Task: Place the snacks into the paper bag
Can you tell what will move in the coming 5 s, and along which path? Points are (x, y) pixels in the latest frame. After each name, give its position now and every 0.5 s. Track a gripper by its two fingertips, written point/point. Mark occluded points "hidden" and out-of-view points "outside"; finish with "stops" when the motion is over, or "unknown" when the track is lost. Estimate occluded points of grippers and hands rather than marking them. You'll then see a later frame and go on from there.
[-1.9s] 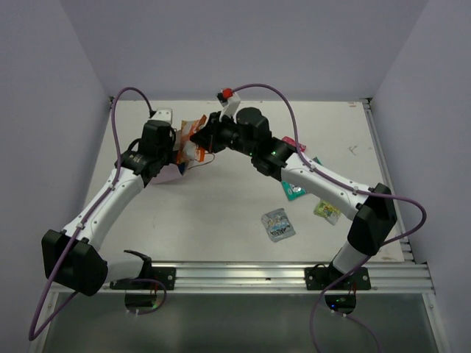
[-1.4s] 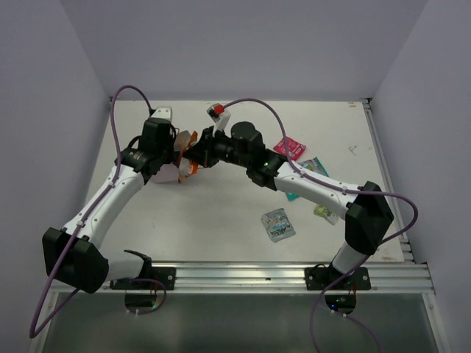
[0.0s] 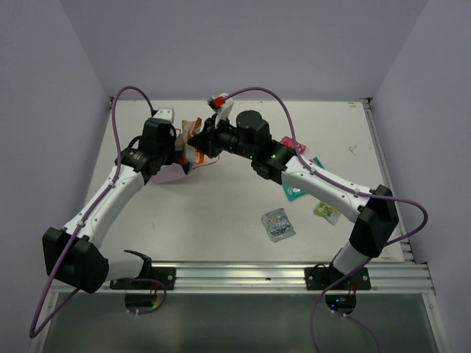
pink paper bag: (171, 161) (172, 161) (172, 161) (173, 160) (173, 159) (176, 158) (180, 159) stops
orange and white snack packet: (191, 143) (189, 144) (190, 146) (189, 147) (190, 152) (192, 155) (197, 158) (195, 159) (193, 160) (190, 161) (186, 159)
robot's left gripper: (169, 154)/(169, 154) (170, 153)/(170, 153) (170, 153)/(170, 153) (170, 154)/(171, 154) (172, 152)/(172, 152) (173, 150)/(173, 150) (174, 152)/(174, 152) (175, 154)/(175, 154) (179, 155)/(179, 155) (176, 155)/(177, 155) (171, 154)/(171, 154)
robot's right gripper: (190, 140)/(190, 140) (188, 146)/(188, 146) (189, 150)/(189, 150) (188, 142)/(189, 142) (187, 153)/(187, 152) (187, 153)/(187, 153) (202, 153)/(202, 153) (200, 159)/(200, 159) (193, 158)/(194, 158) (197, 162)/(200, 163) (193, 151)/(212, 155)

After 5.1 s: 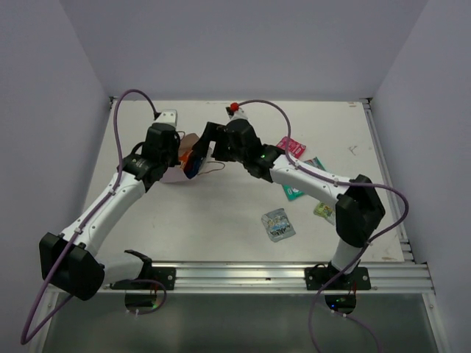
teal Fox's candy packet: (302, 179) (302, 179) (302, 179) (280, 184) (258, 189) (252, 190) (250, 185) (246, 172) (246, 170) (247, 169) (251, 168)
robot's right gripper: (195, 147)/(215, 150) (266, 141)/(289, 146) (287, 168)/(308, 174) (250, 179)/(270, 174) (236, 203)/(252, 191) (261, 191)/(279, 186) (262, 200)/(276, 198) (257, 163)/(270, 161) (220, 177)/(233, 173) (233, 187)/(244, 184) (259, 174)/(278, 175)

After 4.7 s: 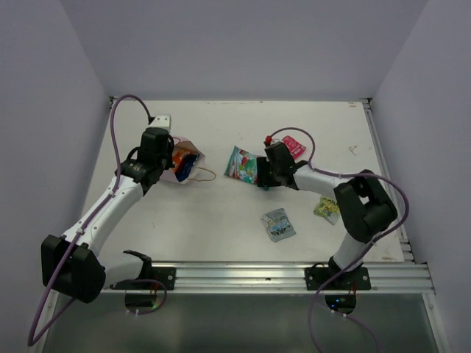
teal Fox's candy packet: (249, 168) (252, 168) (252, 168) (253, 167) (251, 170) (244, 168) (234, 154) (215, 159) (207, 157) stops
robot's left gripper: (164, 156)/(164, 156) (164, 156)/(164, 156) (164, 156)/(164, 156) (164, 156)/(164, 156) (164, 156)/(164, 156) (164, 156)/(164, 156) (166, 157)/(166, 157) (167, 155)/(167, 155) (176, 157)/(176, 157) (177, 160)/(177, 160) (178, 163)/(178, 163)
robot's right gripper: (257, 182)/(268, 181) (259, 170)/(279, 173) (256, 165)/(275, 170) (256, 164)/(273, 168) (259, 169)/(259, 170) (255, 163)/(255, 164) (246, 147)/(247, 147) (224, 151)/(225, 151) (212, 149)/(213, 149) (216, 148)/(217, 148) (219, 147)/(219, 147)

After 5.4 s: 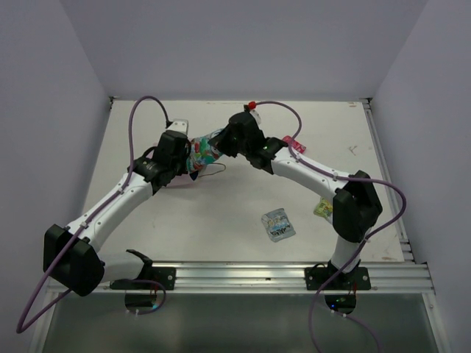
teal Fox's candy packet: (205, 151) (198, 153) (197, 160) (197, 161) (195, 162) (191, 163) (189, 165) (188, 166) (188, 164) (187, 162) (187, 158)
robot's left gripper: (179, 163)/(179, 163) (177, 162)/(177, 162) (178, 161)/(178, 161) (182, 161)/(182, 161) (181, 160)/(181, 160) (178, 162)/(178, 162) (179, 163)/(179, 163) (178, 164)/(178, 164) (180, 163)/(180, 163) (177, 161)/(177, 161) (172, 155)/(172, 155)
robot's right gripper: (211, 142)/(212, 142) (200, 144)/(200, 144) (195, 156)/(195, 156) (194, 156)/(195, 156) (190, 163)/(192, 164) (195, 163)/(200, 165) (189, 162)/(192, 163) (194, 164)/(195, 165) (180, 163)/(182, 163) (185, 165)/(189, 165) (230, 175)/(236, 175)

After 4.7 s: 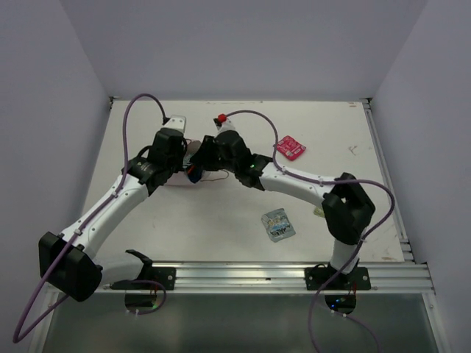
silver and blue snack packet: (278, 224) (278, 224) (271, 220) (257, 211) (252, 204) (251, 203) (250, 203) (253, 199) (252, 199) (244, 198) (242, 198)
robot's right gripper: (192, 159)/(196, 160) (254, 197)/(260, 197) (281, 225)/(288, 225) (262, 210)/(268, 208) (250, 197)/(262, 194) (266, 216)/(278, 221) (249, 210)/(259, 219) (261, 187)/(269, 197) (258, 188)/(269, 195) (250, 186)/(257, 189) (256, 188)/(256, 188)

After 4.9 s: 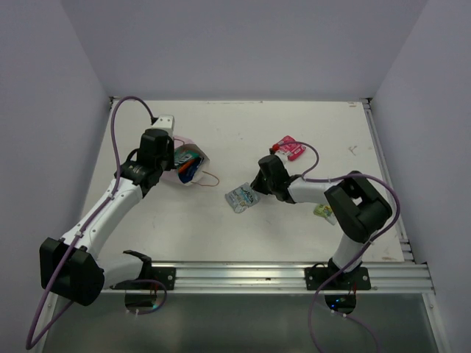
pink paper bag: (183, 161) (183, 161) (183, 161) (183, 161) (183, 161) (183, 161) (183, 161) (185, 160) (187, 160) (194, 161) (194, 157)
orange and white snack packet: (185, 165) (185, 165) (185, 165) (185, 165) (185, 165) (185, 165) (186, 165) (189, 163) (194, 163) (205, 162) (204, 150)
teal Fox's candy packet: (185, 157) (185, 157) (185, 157) (185, 157) (185, 157) (185, 157) (185, 157) (187, 156) (191, 155) (200, 155) (197, 147)
silver and blue snack packet: (242, 198) (242, 198) (242, 198) (242, 199) (240, 201) (240, 207) (251, 190) (243, 169) (217, 147) (201, 142) (194, 140)
robot's left gripper: (168, 156)/(169, 156) (169, 156)/(169, 156) (169, 156)/(169, 156) (168, 156)/(169, 156) (168, 156)/(169, 156) (168, 156)/(168, 156) (168, 156)/(168, 156) (172, 156)/(172, 156) (179, 155)/(179, 155) (187, 154)/(187, 154) (188, 151)/(188, 151)
robot's right gripper: (253, 186)/(253, 186) (263, 197)/(269, 198) (259, 204)/(269, 204) (250, 202)/(262, 201) (253, 199)/(257, 199) (255, 200)/(255, 200) (253, 188)/(253, 188) (248, 167)/(248, 167) (222, 145)/(222, 145) (206, 139)/(206, 139) (200, 145)/(200, 145)

